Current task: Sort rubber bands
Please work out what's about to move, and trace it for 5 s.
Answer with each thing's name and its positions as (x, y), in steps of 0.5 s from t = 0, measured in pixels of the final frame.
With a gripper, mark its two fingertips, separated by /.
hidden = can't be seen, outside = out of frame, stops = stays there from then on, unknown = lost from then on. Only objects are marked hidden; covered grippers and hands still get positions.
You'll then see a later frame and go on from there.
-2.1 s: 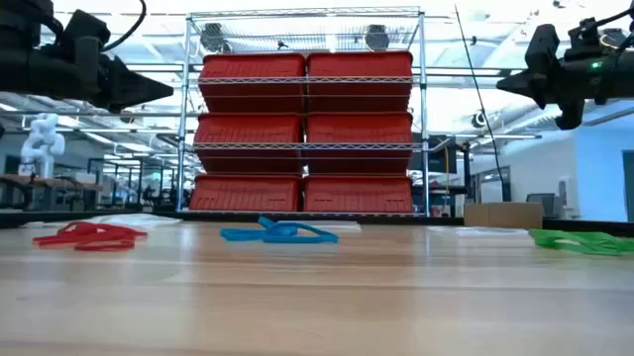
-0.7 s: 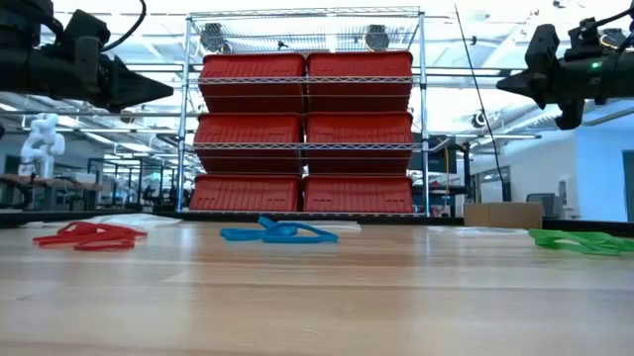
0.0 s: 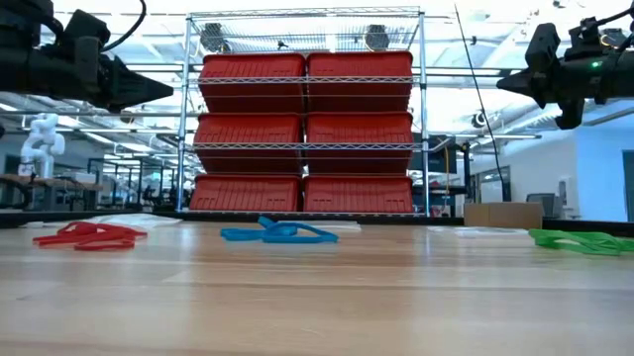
robot's left gripper: (174, 95)/(174, 94) (178, 78)/(177, 77) (238, 92)/(238, 92) (289, 169)/(289, 170) (284, 212)/(281, 217) (286, 236)/(283, 241) (282, 221)/(282, 221) (281, 186)/(281, 186) (265, 211)/(261, 216) (263, 231)/(258, 235) (267, 216)/(267, 216)
robot's right gripper: (496, 85)/(496, 85) (496, 86)/(496, 86) (489, 84)/(489, 84) (489, 85)/(489, 85) (484, 91)/(485, 94) (483, 90)/(485, 94) (482, 85)/(483, 89) (481, 83)/(482, 87) (481, 83)/(482, 87) (481, 82)/(482, 86) (482, 77)/(482, 81)

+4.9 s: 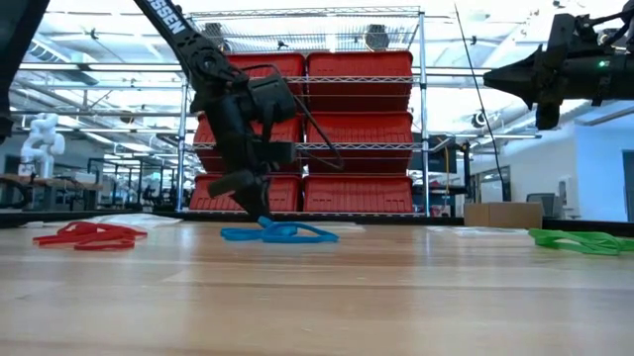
clear plastic zip bag: (317, 226) (325, 216) (334, 226) (334, 226) (334, 226) (337, 226) (341, 227) (346, 227) (351, 227) stops
robot's left gripper: (264, 223)/(263, 224) (287, 176)/(287, 176) (295, 161)/(294, 161) (285, 185)/(285, 185) (282, 211)/(275, 219) (282, 234)/(275, 240) (287, 223)/(287, 223) (296, 177)/(296, 177) (319, 211)/(312, 220) (322, 227)/(315, 236) (332, 227)/(332, 228)
robot's right gripper: (482, 79)/(482, 83) (479, 65)/(479, 69) (437, 87)/(437, 91) (390, 118)/(392, 122) (388, 110)/(390, 114) (388, 111)/(390, 114) (387, 109)/(389, 113) (390, 100)/(389, 103) (390, 101)/(389, 104) (390, 101)/(389, 105) (393, 108)/(392, 110)

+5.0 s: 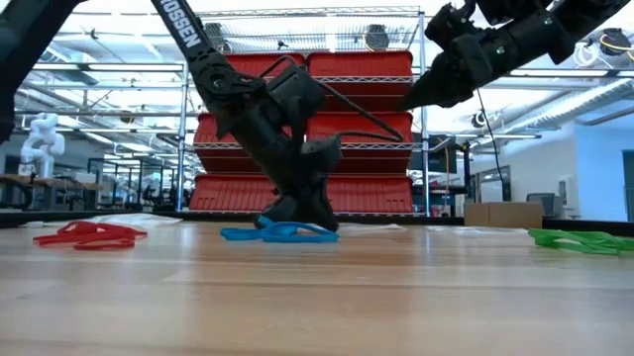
clear plastic zip bag: (352, 227) (343, 201) (343, 185) (344, 170) (347, 156) (353, 150) (356, 148) (359, 147) (363, 149) (369, 151) (374, 139)
robot's left gripper: (332, 227)/(332, 228) (334, 171)/(333, 172) (337, 153)/(337, 153) (340, 129)/(340, 129) (314, 107)/(314, 106) (329, 93)/(326, 84) (338, 80)/(337, 72) (345, 95)/(344, 90) (350, 84)/(350, 80) (351, 86)/(351, 86) (353, 84)/(353, 84)
robot's right gripper: (393, 108)/(392, 110) (397, 129)/(395, 129) (369, 161)/(370, 157) (360, 168)/(361, 168) (361, 124)/(361, 124) (367, 112)/(367, 112) (373, 116)/(373, 116) (372, 114)/(372, 114) (376, 117)/(376, 117) (377, 117)/(377, 117) (379, 72)/(379, 76)

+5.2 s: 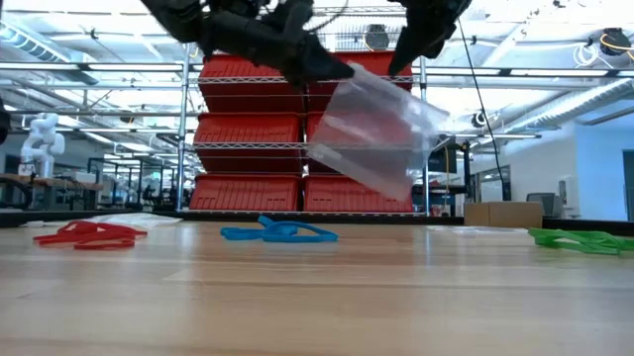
clear plastic zip bag: (376, 133) (344, 136) (326, 136) (323, 141) (317, 148) (320, 145) (317, 150) stops
robot's left gripper: (350, 72)/(350, 72) (292, 69)/(292, 69) (291, 86)/(291, 86) (291, 88)/(291, 88) (291, 89)/(291, 89) (290, 91)/(290, 91) (290, 95)/(290, 95) (289, 98)/(289, 98) (290, 94)/(290, 94) stops
robot's right gripper: (390, 70)/(389, 75) (363, 50)/(363, 56) (296, 78)/(298, 82) (289, 75)/(290, 79) (297, 86)/(297, 87) (306, 87)/(308, 91) (294, 91)/(298, 97) (291, 96)/(291, 97) (316, 106)/(316, 106) (373, 128)/(373, 128) (385, 130)/(385, 131)

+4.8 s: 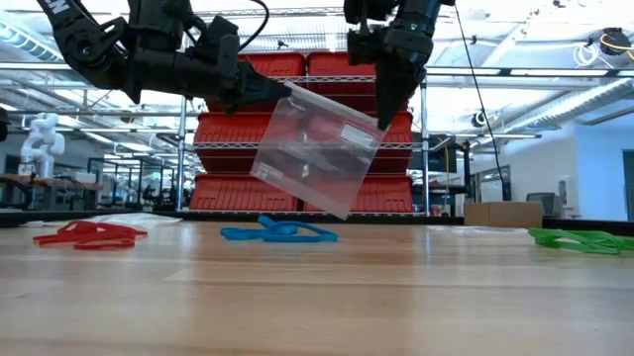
clear plastic zip bag: (319, 150) (314, 153) (314, 153) (312, 154) (308, 157) (308, 156) (307, 155) (305, 157) (310, 157) (312, 149) (305, 150)
robot's left gripper: (290, 91)/(290, 91) (288, 97)/(288, 97) (289, 97)/(289, 97) (289, 97)/(289, 97) (289, 97)/(289, 97) (289, 98)/(289, 98) (289, 98)/(289, 98) (288, 101)/(288, 101) (288, 106)/(288, 106) (291, 98)/(291, 98) (307, 94)/(307, 94)
robot's right gripper: (384, 130)/(384, 131) (379, 118)/(380, 121) (328, 93)/(328, 93) (327, 105)/(327, 105) (323, 120)/(323, 120) (323, 110)/(323, 110) (318, 112)/(318, 112) (319, 138)/(319, 138) (302, 128)/(303, 128) (302, 132)/(305, 135) (303, 129)/(303, 129)

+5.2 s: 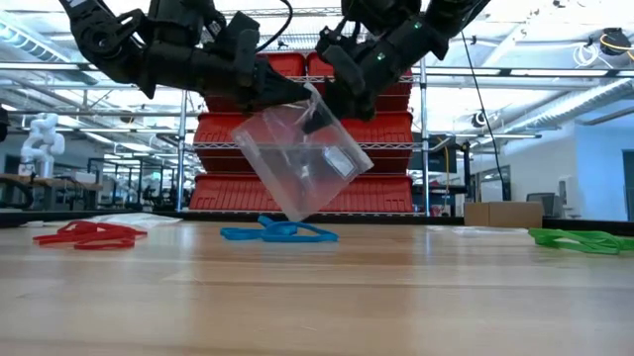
clear plastic zip bag: (302, 151) (301, 143) (344, 137) (336, 149) (334, 151) (334, 152) (334, 153) (334, 154) (335, 152) (336, 148) (339, 140)
green rubber band: (600, 237) (600, 237) (600, 237) (600, 237) (600, 237) (600, 237) (601, 237) (561, 206) (437, 113) (363, 69) (347, 73)
pile of green rubber bands: (582, 242) (582, 242) (582, 242) (582, 242) (582, 242) (582, 242) (582, 242) (579, 242) (567, 242) (562, 242) (562, 242)
robot's left gripper: (310, 94)/(310, 94) (311, 85)/(311, 85) (310, 87)/(310, 87) (310, 89)/(310, 89) (310, 89)/(310, 89) (310, 90)/(310, 90) (309, 94)/(309, 94) (309, 95)/(309, 95) (309, 93)/(309, 93) (310, 87)/(310, 87) (310, 81)/(310, 81)
robot's right gripper: (303, 130)/(303, 130) (306, 128)/(314, 135) (333, 97)/(339, 108) (461, 91)/(466, 108) (605, 181)/(608, 184) (622, 246)/(632, 242) (601, 250)/(617, 250) (607, 249)/(607, 249) (425, 123)/(425, 123) (353, 64)/(353, 64) (342, 72)/(342, 72)

